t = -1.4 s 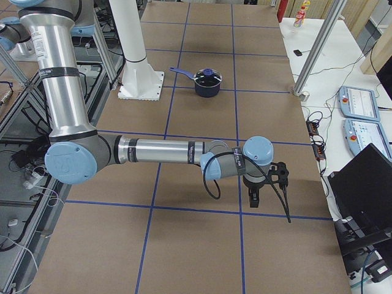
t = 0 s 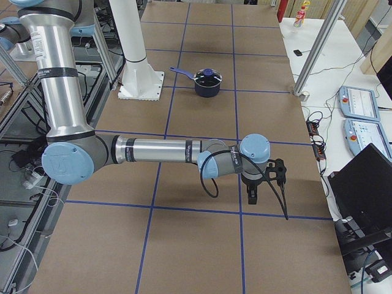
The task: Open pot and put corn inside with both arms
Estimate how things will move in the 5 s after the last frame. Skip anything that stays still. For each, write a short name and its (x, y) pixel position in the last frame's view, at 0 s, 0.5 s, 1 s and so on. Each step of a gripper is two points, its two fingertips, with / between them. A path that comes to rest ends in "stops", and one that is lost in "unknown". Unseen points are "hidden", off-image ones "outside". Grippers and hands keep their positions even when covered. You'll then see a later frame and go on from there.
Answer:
yellow corn cob: hidden hidden hidden (224, 166) (224, 166) (224, 166) (224, 166) (225, 165) (227, 160) (229, 156) (230, 154)
robot's left gripper: outside outside (230, 10)/(231, 14) (215, 21)/(217, 26) (205, 36)/(207, 42) (203, 47)/(205, 54) (204, 55)/(206, 62) (208, 61)/(210, 69) (211, 63)/(213, 71) (212, 66)/(215, 74) (211, 69)/(213, 76)
robot's right gripper: (249, 178)/(251, 200) (249, 167)/(251, 188) (251, 149)/(253, 167) (243, 148)/(245, 164) (234, 150)/(236, 166) (227, 155)/(229, 170) (224, 157)/(227, 171) (224, 159)/(226, 169) (225, 160)/(226, 167) (228, 153)/(230, 160) (232, 150)/(233, 157)

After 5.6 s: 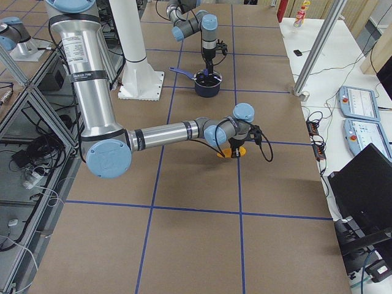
yellow corn cob: (232, 153) (233, 152) (234, 139) (235, 124) (231, 106) (222, 90) (214, 83) (207, 76) (203, 74) (204, 77) (206, 82)
glass lid with blue knob: (208, 77) (208, 77) (211, 64) (215, 51) (220, 42) (223, 38) (220, 35) (217, 32) stops
robot's left gripper: (208, 71)/(210, 78) (207, 72)/(209, 78) (207, 66)/(208, 72) (212, 46)/(212, 51) (220, 35)/(219, 40) (227, 33)/(225, 37) (225, 30)/(223, 34) (218, 28)/(215, 31) stops
robot's right gripper: (232, 149)/(233, 157) (233, 149)/(234, 156) (235, 146)/(236, 153) (238, 128)/(238, 135) (231, 102)/(230, 109) (222, 85)/(221, 91) (210, 75)/(209, 80) (204, 70)/(203, 75) (204, 73)/(202, 78) (206, 76)/(205, 81) (208, 75)/(207, 80)

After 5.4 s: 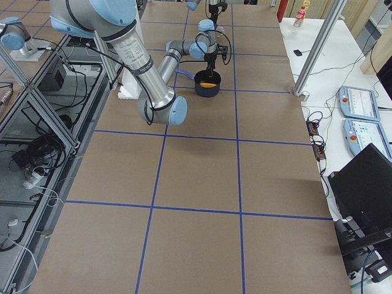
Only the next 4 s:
robot's left gripper: (215, 27)/(212, 31) (215, 28)/(213, 32) (216, 30)/(214, 33) (216, 30)/(213, 33) (217, 28)/(213, 33) (223, 17)/(219, 21) outside/(229, 3) outside outside
robot's right gripper: (213, 71)/(211, 79) (217, 68)/(215, 78) (218, 68)/(216, 78) (218, 68)/(217, 78) (223, 69)/(222, 79) (241, 82)/(242, 95) (253, 116)/(258, 131) (258, 147)/(265, 165) (258, 154)/(264, 173)

